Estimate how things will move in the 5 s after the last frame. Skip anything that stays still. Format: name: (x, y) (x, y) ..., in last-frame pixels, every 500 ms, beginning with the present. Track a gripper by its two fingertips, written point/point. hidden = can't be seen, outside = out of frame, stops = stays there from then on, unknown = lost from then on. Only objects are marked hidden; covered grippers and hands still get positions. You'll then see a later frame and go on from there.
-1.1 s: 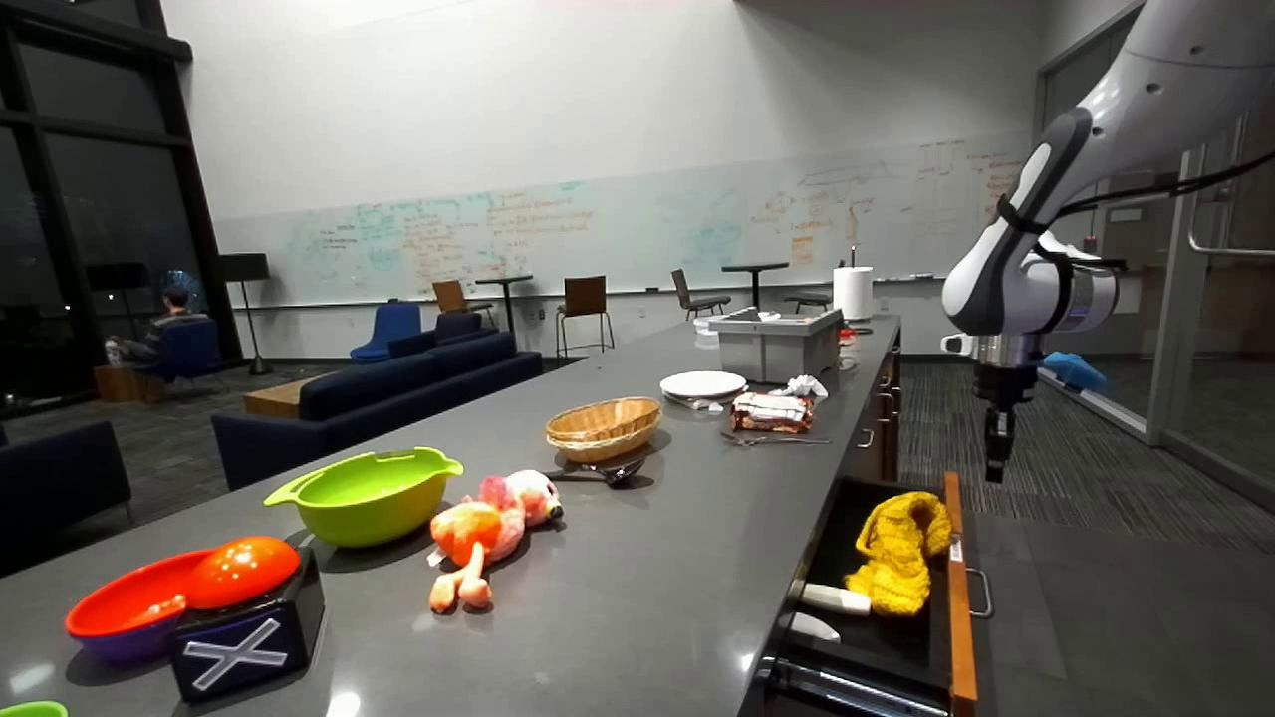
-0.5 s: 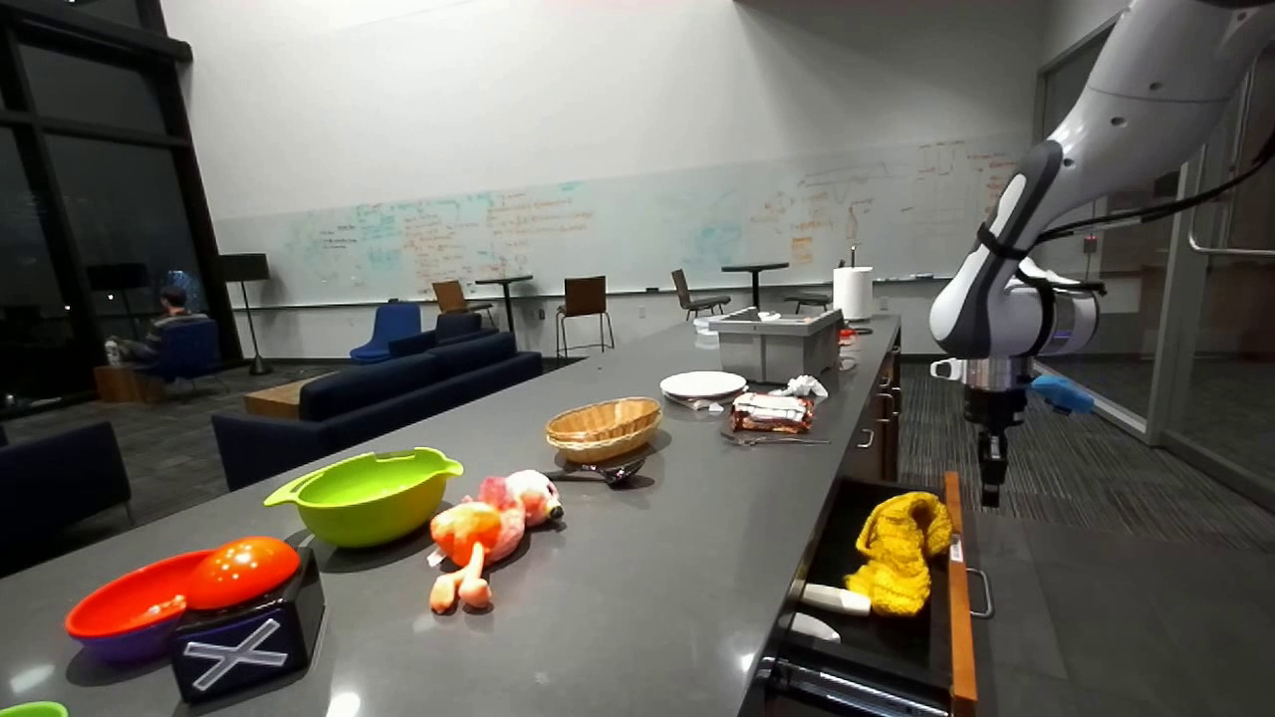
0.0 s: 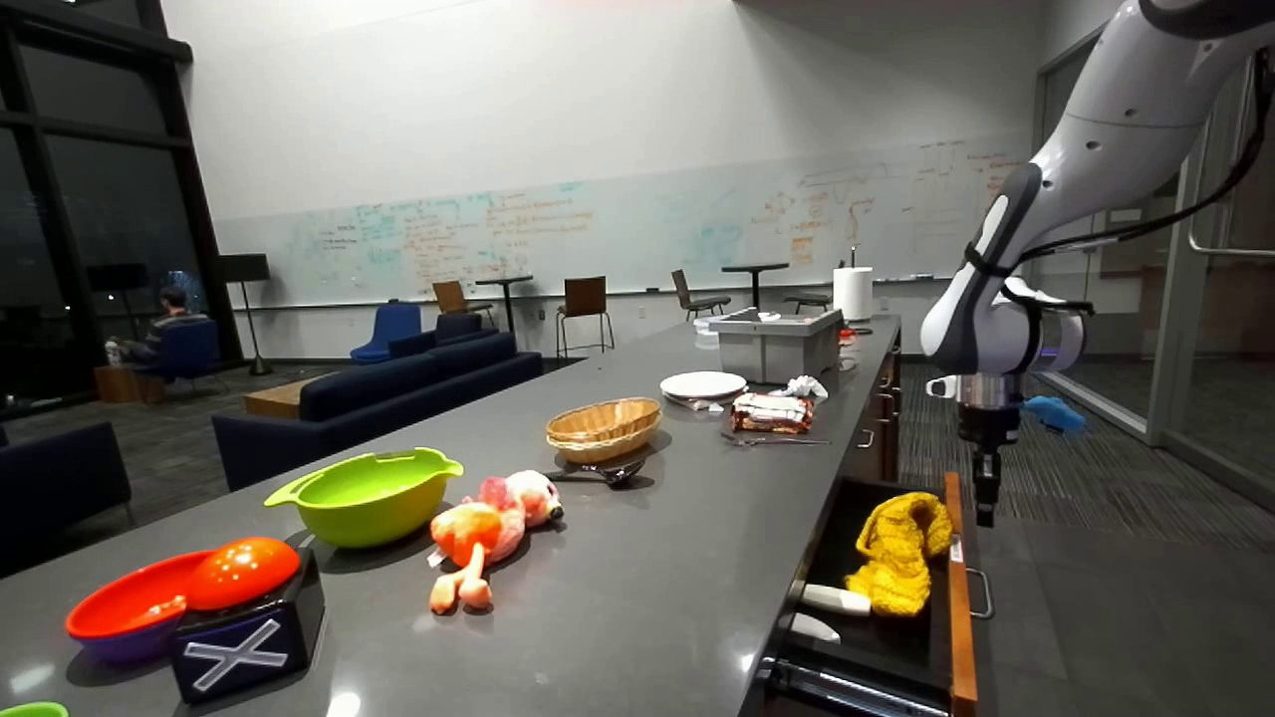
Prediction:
wooden drawer with metal handle: (896, 599) (878, 599) (859, 598) (852, 597) (853, 597) (853, 597) (853, 597) (853, 597) (849, 597) (839, 595) (827, 593)
gripper: (987, 527)/(987, 527) (960, 528)/(960, 528) (930, 518)/(930, 518) (870, 498)/(870, 498) (866, 492)/(866, 492) (910, 459)/(910, 460) (955, 491)/(955, 491) (958, 513)/(958, 513) (920, 521)/(921, 522) (907, 528)/(907, 528) (884, 527)/(884, 527)

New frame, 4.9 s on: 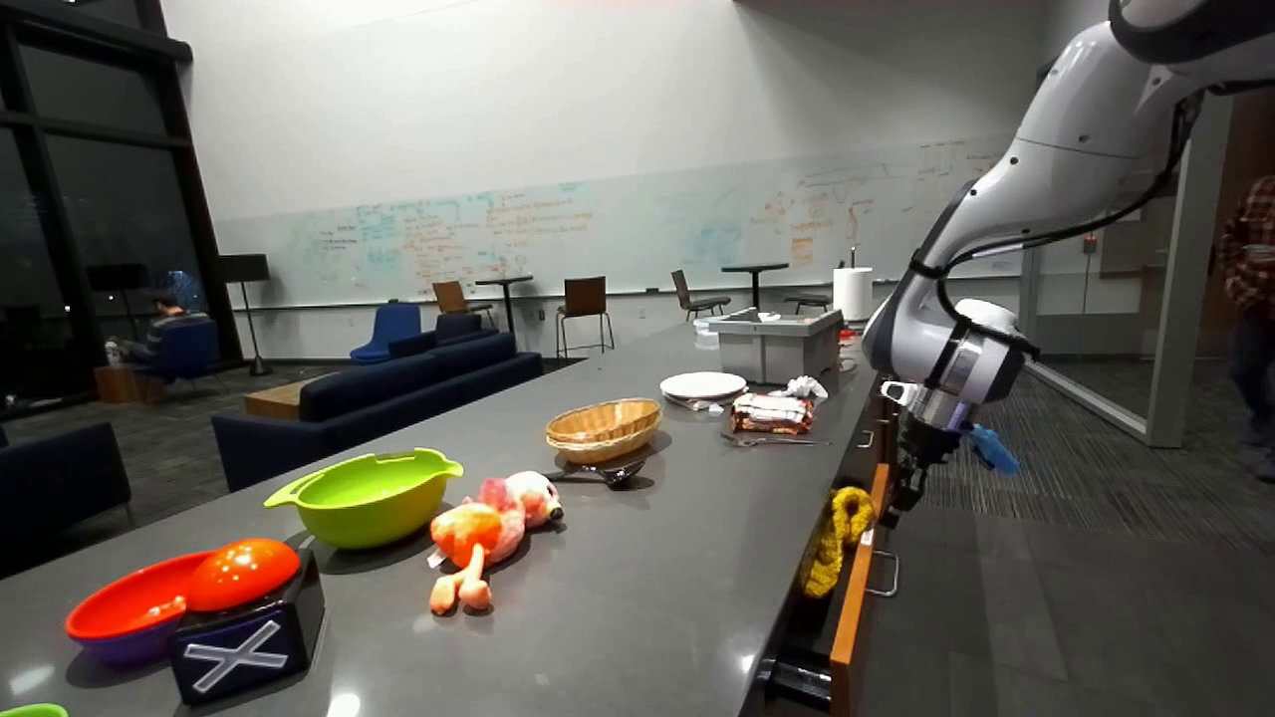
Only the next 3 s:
gripper: (888, 527)/(888, 527) (859, 521)/(859, 521) (858, 521)/(858, 521) (863, 506)/(863, 507) (887, 477)/(887, 477) (878, 439)/(878, 440) (839, 391)/(850, 396)

